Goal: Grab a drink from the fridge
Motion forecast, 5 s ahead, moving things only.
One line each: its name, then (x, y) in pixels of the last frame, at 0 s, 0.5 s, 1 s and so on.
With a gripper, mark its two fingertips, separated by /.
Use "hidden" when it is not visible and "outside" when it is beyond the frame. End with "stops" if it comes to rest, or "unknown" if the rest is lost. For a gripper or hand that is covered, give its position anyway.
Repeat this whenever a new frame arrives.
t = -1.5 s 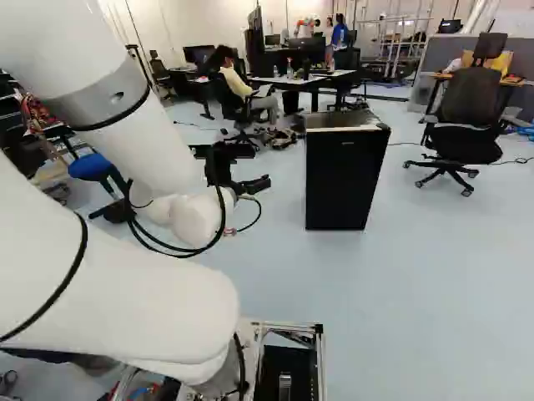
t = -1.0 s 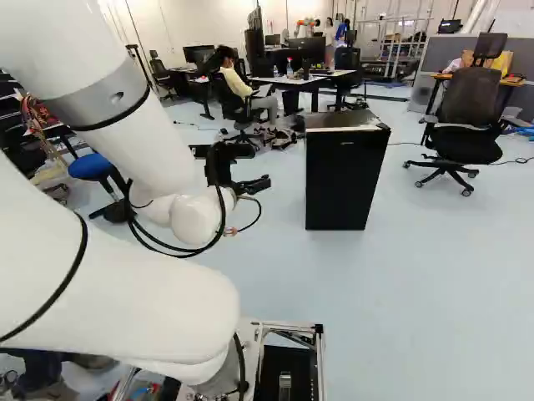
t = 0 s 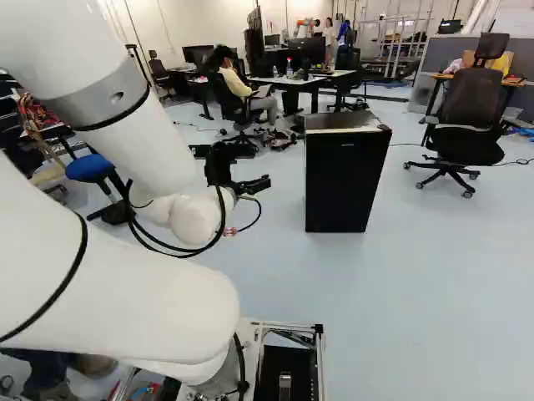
black mini fridge door: (342, 181) (339, 185) (336, 189) (331, 192) (325, 195) (320, 200) (314, 203) (308, 206) stops

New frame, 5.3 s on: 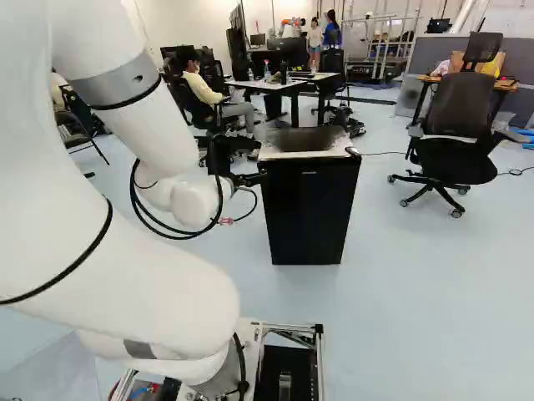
robot gripper: (228, 164)/(266, 172) (226, 163)/(264, 173) (226, 165)/(262, 175) (227, 167)/(260, 177) (229, 168)/(260, 179) (232, 169)/(260, 180) (241, 168)/(266, 179) (250, 164)/(270, 177) (254, 161)/(274, 176) stops

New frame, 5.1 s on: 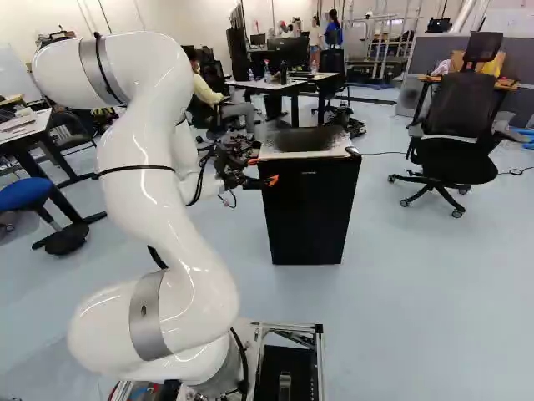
black mini fridge door: (308, 210) (308, 212) (308, 215) (309, 218) (310, 220) (310, 222) (311, 223) (311, 224) (314, 227) (318, 230) (322, 233)
robot gripper: (259, 160)/(278, 176) (260, 162)/(279, 180) (260, 167)/(279, 185) (260, 174)/(279, 192) (261, 179)/(278, 198) (261, 183)/(277, 203) (263, 185)/(277, 206) (267, 183)/(280, 207) (278, 187)/(286, 214) (290, 192)/(294, 223) (302, 197)/(301, 231)

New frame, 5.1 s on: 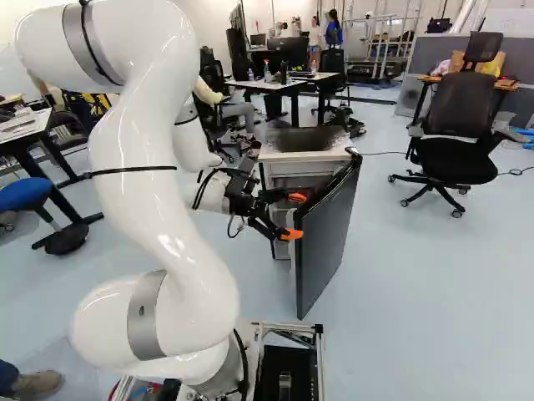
black mini fridge door: (324, 235) (332, 238) (342, 240) (355, 242) (368, 242) (379, 242) (385, 241) stops
robot gripper: (306, 199)/(304, 234) (326, 205)/(314, 242) (347, 208)/(329, 244) (368, 212)/(344, 248) (390, 217)/(359, 252) (411, 220)/(375, 253) (426, 221)/(387, 254) (418, 216)/(387, 252) (405, 200)/(392, 240) (384, 185)/(389, 223) (360, 176)/(378, 210)

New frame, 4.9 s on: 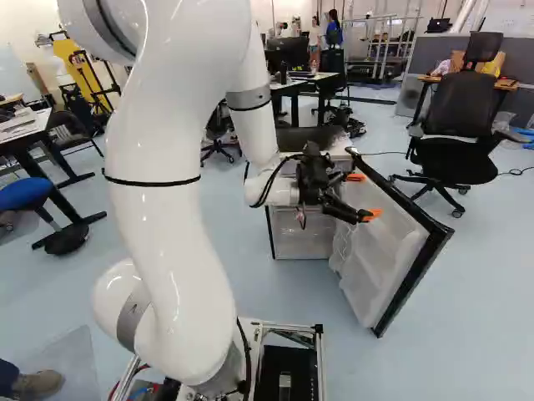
robot gripper: (365, 177)/(381, 212) (340, 172)/(365, 200) (318, 170)/(349, 189) (300, 169)/(335, 180) (291, 172)/(326, 181) (283, 176)/(320, 183) (281, 183)/(317, 187) (282, 189)/(318, 192) (283, 195)/(319, 197) (286, 200)/(322, 202) (287, 203)/(322, 206)

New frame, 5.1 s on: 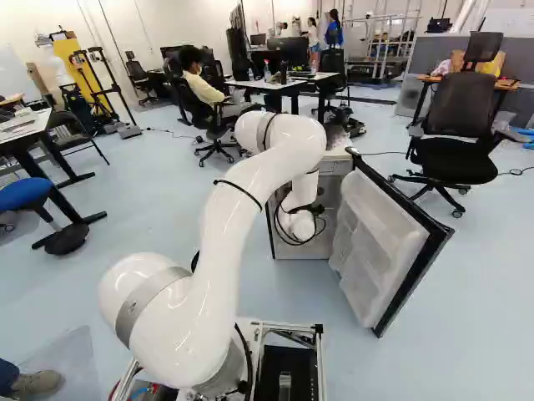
robot gripper: (287, 204)/(322, 206) (287, 204)/(322, 206) (287, 204)/(322, 206) (287, 204)/(322, 206) (287, 204)/(322, 206) (288, 203)/(322, 206) (290, 201)/(323, 204) (292, 199)/(324, 202) (293, 198)/(325, 200) stops

